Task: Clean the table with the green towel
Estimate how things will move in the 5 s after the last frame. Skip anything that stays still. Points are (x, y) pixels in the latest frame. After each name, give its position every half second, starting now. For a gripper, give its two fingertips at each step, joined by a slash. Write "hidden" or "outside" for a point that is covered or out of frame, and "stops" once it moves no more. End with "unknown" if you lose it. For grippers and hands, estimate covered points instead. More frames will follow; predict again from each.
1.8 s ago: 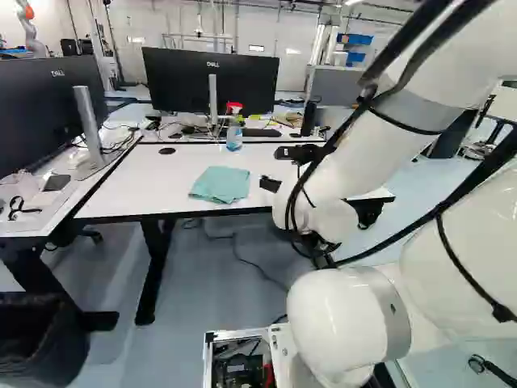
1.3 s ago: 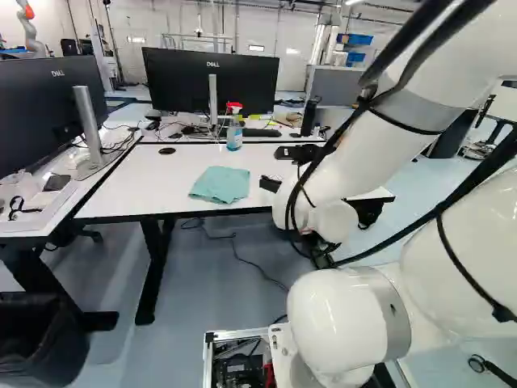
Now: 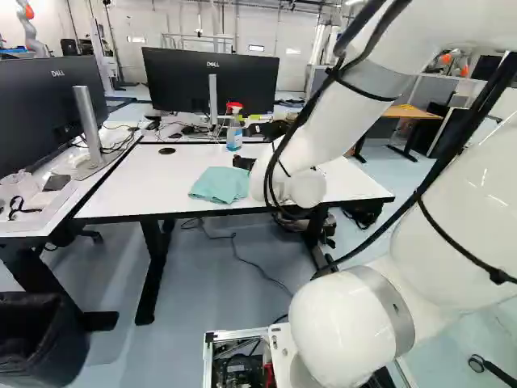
robot's right gripper: (238, 157)/(271, 154) (224, 157)/(258, 153) (211, 155)/(244, 150) (204, 159)/(237, 153) (207, 169)/(239, 163) (210, 174)/(242, 169) (210, 179)/(240, 175) (211, 182)/(240, 178) (220, 182)/(230, 180) (222, 179)/(228, 178) (223, 171)/(226, 171)

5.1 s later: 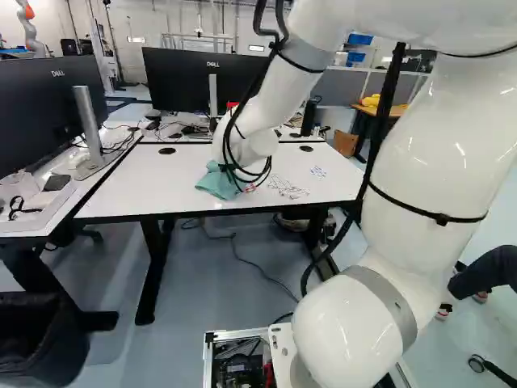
green towel: (221, 180) (230, 180) (241, 180) (253, 180) (264, 180) (276, 181) (283, 183) (284, 186) (284, 188) (282, 191) (278, 194)
robot's right gripper: (223, 170)/(226, 169) (230, 168)/(233, 167) (242, 168)/(246, 168) (255, 168)/(258, 168) (267, 168)/(271, 168) (279, 169)/(283, 170) (287, 170)/(291, 171) (286, 178)/(290, 178) (286, 186)/(290, 186) (288, 190)/(292, 190) (284, 192)/(288, 193)

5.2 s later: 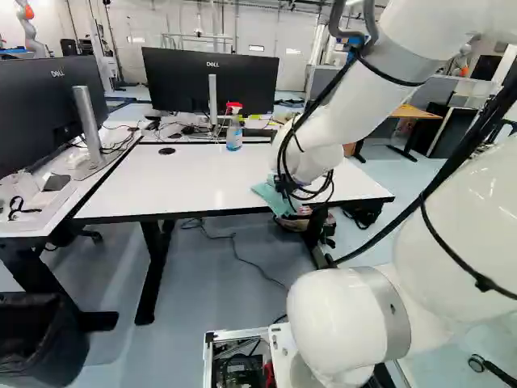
green towel: (277, 196) (268, 192) (267, 187) (272, 181) (278, 184) (283, 189) (286, 197) (282, 199) (273, 196) (264, 194) (264, 186)
robot's right gripper: (279, 192)/(283, 192) (268, 188)/(272, 188) (269, 181)/(272, 181) (273, 175)/(277, 175) (284, 178)/(288, 178) (291, 184)/(295, 185) (296, 192)/(300, 192) (291, 198)/(295, 199) (277, 194)/(281, 194) (268, 187)/(272, 187) (267, 180)/(271, 180)

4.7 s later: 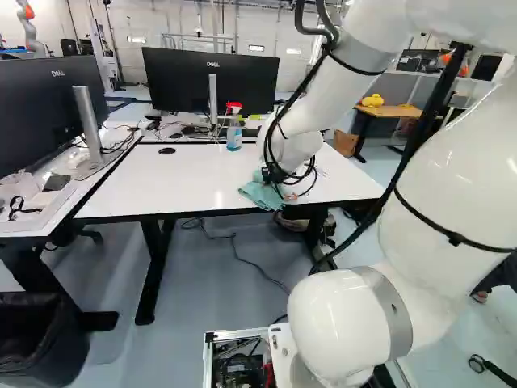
green towel: (263, 190) (266, 183) (270, 182) (270, 180) (263, 178) (257, 179) (254, 180) (254, 180) (254, 180) (261, 179) (267, 177)
robot's right gripper: (267, 184)/(271, 185) (268, 178)/(271, 178) (275, 176)/(279, 177) (272, 172)/(276, 173) (261, 169)/(265, 169) (250, 171)/(254, 171) (250, 172)/(254, 172) (251, 172)/(255, 172) (252, 171)/(256, 172) (262, 168)/(265, 169) (269, 167)/(273, 168)

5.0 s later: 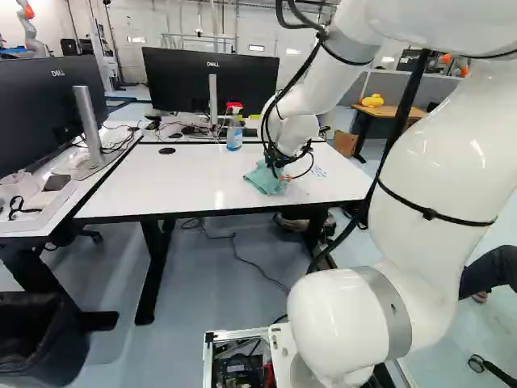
green towel: (267, 177) (267, 177) (267, 179) (265, 182) (265, 186) (270, 192) (280, 197) (292, 199) (298, 195) (295, 188) (289, 181)
robot's right gripper: (269, 167)/(273, 168) (269, 167)/(272, 167) (268, 174)/(272, 174) (268, 174)/(271, 175) (268, 180)/(271, 180) (276, 186)/(280, 187) (288, 191)/(292, 192) (301, 194)/(305, 194) (305, 189)/(308, 190) (299, 182)/(302, 183) (289, 177)/(292, 177)

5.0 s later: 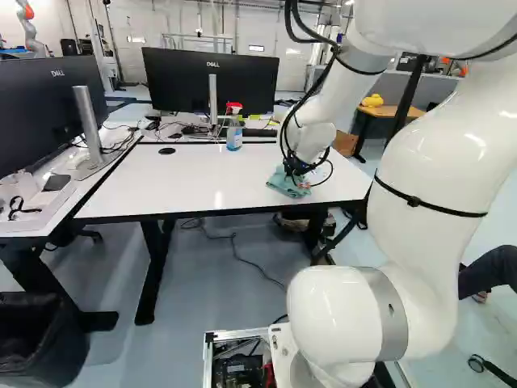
green towel: (289, 181) (279, 183) (275, 189) (280, 196) (292, 196) (291, 189) (287, 183) (276, 185) (267, 190) stops
robot's right gripper: (289, 177)/(292, 177) (279, 177)/(282, 177) (279, 183)/(283, 184) (287, 189)/(291, 190) (299, 189)/(303, 190) (298, 183)/(302, 184) (286, 178)/(290, 179) (275, 178)/(279, 179) (267, 183)/(271, 183) (267, 186)/(270, 186) (266, 178)/(270, 178)

